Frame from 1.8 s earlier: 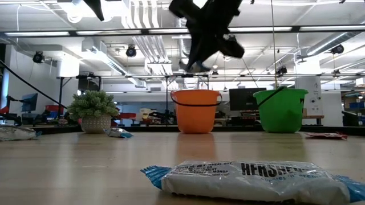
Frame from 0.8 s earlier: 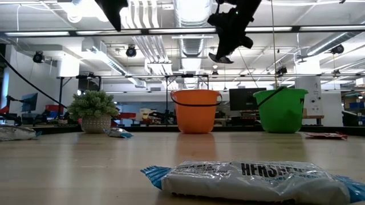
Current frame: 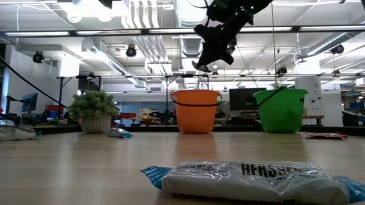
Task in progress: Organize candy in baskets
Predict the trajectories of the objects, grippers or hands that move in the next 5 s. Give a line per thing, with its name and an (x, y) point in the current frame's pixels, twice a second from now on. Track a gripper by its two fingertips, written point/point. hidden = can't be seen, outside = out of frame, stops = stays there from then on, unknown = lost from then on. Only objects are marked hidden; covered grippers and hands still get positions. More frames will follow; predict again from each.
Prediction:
white and blue Hershey's candy bar: (201, 67) (193, 72) hidden hidden hidden hidden hidden hidden hidden hidden hidden
robot's left gripper: (108, 8)/(112, 10) (108, 5)/(111, 8) (109, 0)/(113, 3) outside outside outside outside (117, 39)/(111, 36) (119, 64)/(113, 61) (119, 90)/(111, 88) (121, 110)/(112, 107)
robot's right gripper: (200, 66)/(200, 66) (193, 71)/(193, 71) (191, 77)/(192, 77) (191, 75)/(195, 78) (181, 68)/(185, 72) (168, 58)/(173, 63) (174, 39)/(179, 47) (180, 10)/(184, 19) (191, 7)/(195, 16) outside/(200, 2) outside/(200, 2)

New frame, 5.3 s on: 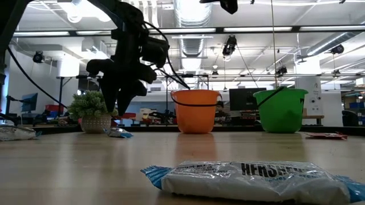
robot's left gripper: (120, 115)/(111, 112) (121, 113)/(112, 109) (115, 101)/(114, 97) (99, 97)/(102, 93) (98, 97)/(106, 93) (104, 101)/(113, 98) (103, 116)/(112, 114) (112, 120)/(117, 118) (111, 121)/(114, 118) stops
robot's right gripper: outside/(200, 2) outside/(200, 2) outside/(200, 2) outside/(200, 2) outside/(201, 2) outside/(204, 3) outside/(211, 3) stops

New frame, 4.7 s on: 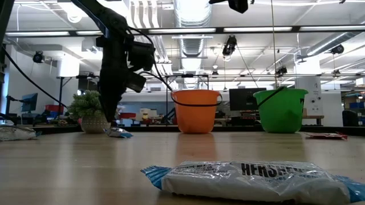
white and blue Hershey's candy bar: (119, 133) (119, 133) (119, 133) (120, 129) (122, 126) (125, 127) (125, 132) (125, 132) (125, 132) (124, 128) (121, 119)
robot's left gripper: (109, 121)/(110, 119) (108, 124)/(113, 123) (110, 125)/(116, 125) (107, 136)/(114, 135) (109, 135)/(111, 135) (106, 135)/(106, 135) (110, 122)/(110, 122) (115, 120)/(116, 120) (116, 126)/(117, 126) (113, 132)/(114, 132) (107, 126)/(107, 126)

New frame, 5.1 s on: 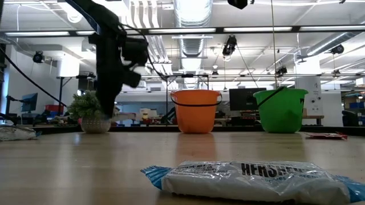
white and blue Hershey's candy bar: (120, 117) (145, 69) (170, 22) (180, 31) (180, 31) (181, 28) (207, 37) (224, 41) (220, 47) (198, 68) hidden
robot's left gripper: (108, 119)/(108, 119) (132, 70)/(132, 70) (165, 27)/(165, 27) (176, 34)/(176, 34) (176, 30)/(176, 30) (174, 32)/(175, 31) (170, 23)/(173, 19) (150, 3)/outside (140, 8)/(142, 5) (134, 13)/(136, 10) (133, 14)/(134, 11)
robot's right gripper: outside outside/(205, 8) (177, 14)/(181, 21) (177, 24)/(181, 31) (180, 29)/(180, 29) (182, 24)/(182, 24) (202, 31)/(202, 31) (233, 37)/(233, 37) (219, 40)/(219, 40) (196, 62)/(197, 62) (198, 56)/(200, 59)

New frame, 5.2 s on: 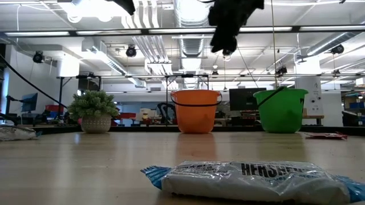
red candy packet: (326, 136) (326, 136) (326, 136) (326, 136) (326, 136) (326, 135) (326, 135) (327, 135) (325, 135) (316, 97) (339, 53)
robot's left gripper: (132, 14)/(134, 11) (126, 17)/(127, 15) (117, 14)/(117, 12) (116, 12)/(116, 10) stops
robot's right gripper: (210, 46)/(211, 52) (232, 39)/(233, 46) (246, 59)/(251, 62) (286, 94)/(292, 93) (296, 114)/(308, 111) (312, 123)/(327, 120) (318, 130)/(336, 129) (324, 143)/(339, 142) (330, 141)/(330, 141) (313, 99)/(313, 99) (324, 34)/(324, 34)

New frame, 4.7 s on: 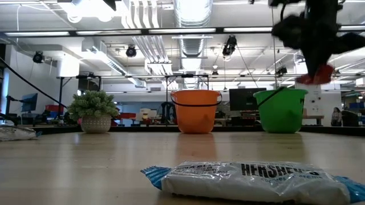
red candy packet: (316, 76) (354, 38) hidden hidden hidden hidden hidden hidden hidden hidden hidden
robot's left gripper: (116, 11)/(115, 9) (116, 11)/(115, 9) (115, 11)/(115, 9) (115, 11)/(115, 9) (117, 15)/(117, 13) (121, 17)/(124, 10) (116, 17)/(123, 8) (68, 40)/(75, 33) (36, 78)/(41, 73) (28, 102)/(33, 99) (29, 106)/(41, 103)
robot's right gripper: (314, 77)/(314, 77) (361, 14)/(361, 14) outside outside outside outside outside outside/(364, 25) (350, 20)/(350, 29) (326, 6)/(329, 16) outside/(316, 2)

